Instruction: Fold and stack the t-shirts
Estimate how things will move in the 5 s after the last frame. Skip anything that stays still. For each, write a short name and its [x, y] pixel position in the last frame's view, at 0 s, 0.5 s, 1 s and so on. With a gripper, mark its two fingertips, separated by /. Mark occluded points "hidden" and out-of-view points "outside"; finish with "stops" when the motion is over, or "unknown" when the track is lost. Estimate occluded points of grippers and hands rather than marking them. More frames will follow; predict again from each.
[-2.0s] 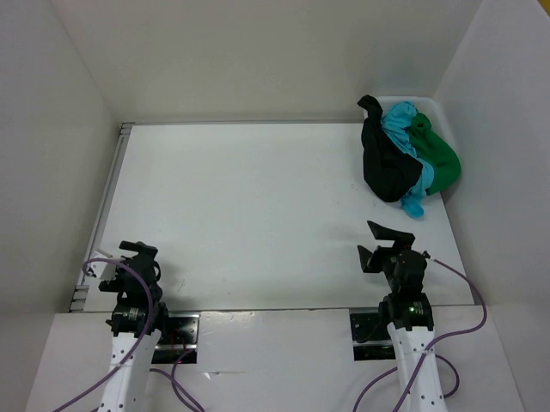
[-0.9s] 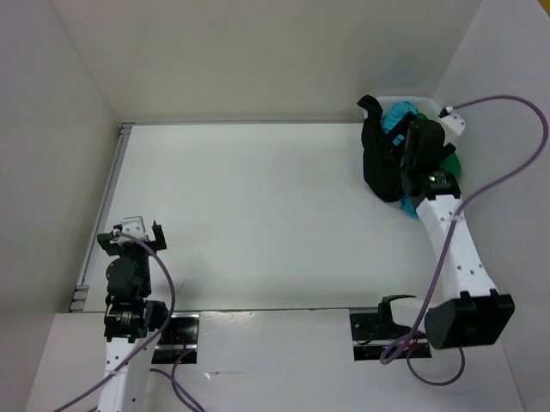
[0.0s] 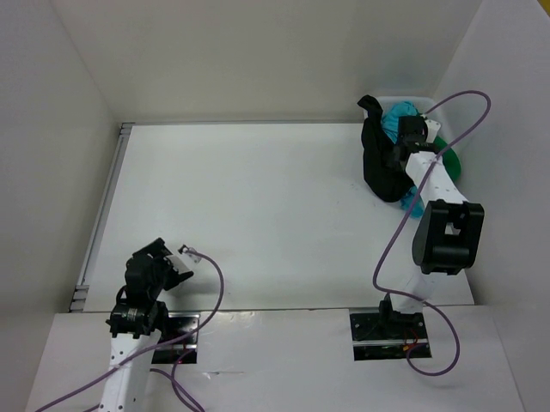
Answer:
black t-shirt: [387, 161] [387, 159] [395, 119] [320, 162] [235, 218] [235, 218] [235, 218] [234, 217] [219, 202] [231, 154] [236, 190]
robot's left gripper: [154, 244]/[173, 264] [145, 232]/[163, 251] [132, 198]/[155, 216] [139, 147]/[171, 162] [155, 184]/[183, 193] [156, 213]/[180, 221] [177, 221]/[179, 222] [173, 233]/[173, 233] [140, 170]/[140, 170] [79, 110]/[79, 110] [95, 122]/[95, 122]
robot's right gripper: [400, 167]/[418, 175] [416, 165]/[416, 165] [464, 37]/[464, 37] [318, 46]/[318, 46] [296, 125]/[332, 120] [295, 168]/[315, 168] [280, 159]/[300, 159] [264, 173]/[278, 170] [302, 159]/[302, 159] [350, 110]/[350, 110] [351, 106]/[351, 106]

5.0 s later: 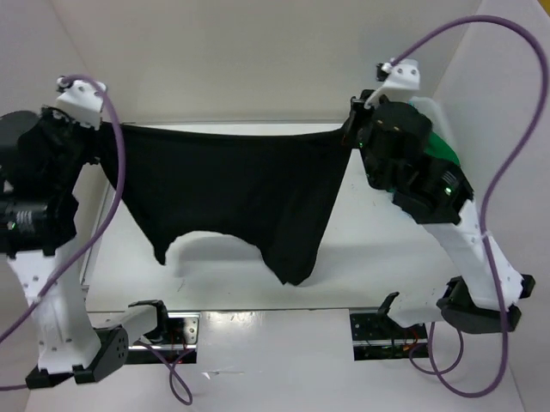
black t-shirt: [235, 191] [246, 165] [244, 139] [250, 185] [240, 212] [240, 212] [240, 212] [232, 131] [251, 132] [250, 199] [247, 229]
robot's left gripper: [89, 120]/[89, 120] [131, 88]/[131, 88] [127, 106]/[127, 106] [152, 230]/[152, 230] [151, 242]/[151, 242] [148, 247]/[148, 247] [147, 247]/[147, 247] [121, 91]/[121, 91] [129, 150]/[129, 150] [143, 248]/[143, 248] [145, 243]/[145, 243]
robot's right gripper: [353, 108]/[353, 108] [325, 71]/[325, 71] [344, 86]/[344, 86] [322, 234]/[327, 234] [313, 232]/[324, 236] [311, 267]/[327, 271] [314, 267]/[314, 267] [350, 80]/[350, 80] [343, 150]/[343, 150] [330, 249]/[330, 249] [320, 235]/[320, 235]

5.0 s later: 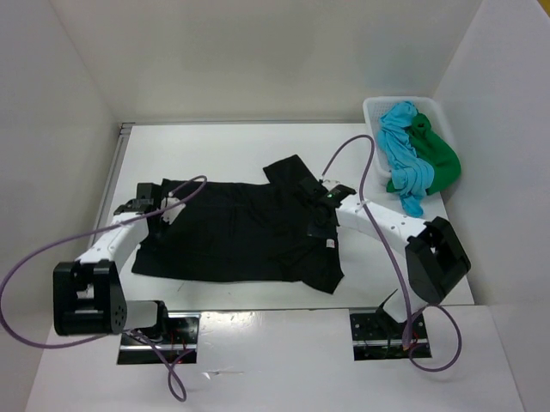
black t-shirt: [247, 229] [247, 227] [247, 227] [245, 228] [243, 228] [241, 228] [241, 228] [241, 228] [241, 228] [239, 232] [236, 241]
robot's left gripper: [144, 244]/[144, 244] [149, 244]/[149, 244] [132, 244]/[149, 251] [137, 251]/[146, 255] [129, 248]/[143, 255] [118, 219]/[141, 228] [141, 175]/[163, 181] [150, 176]/[170, 178] [162, 181]/[163, 181] [157, 189]/[157, 189] [153, 208]/[153, 208]
robot's right gripper: [320, 236]/[320, 236] [320, 222]/[321, 222] [325, 237]/[341, 243] [333, 274]/[334, 274] [336, 258]/[351, 271] [328, 195]/[345, 206] [291, 150]/[310, 152] [289, 157]/[301, 158] [292, 160]/[292, 160] [299, 173]/[299, 173] [313, 219]/[313, 219]

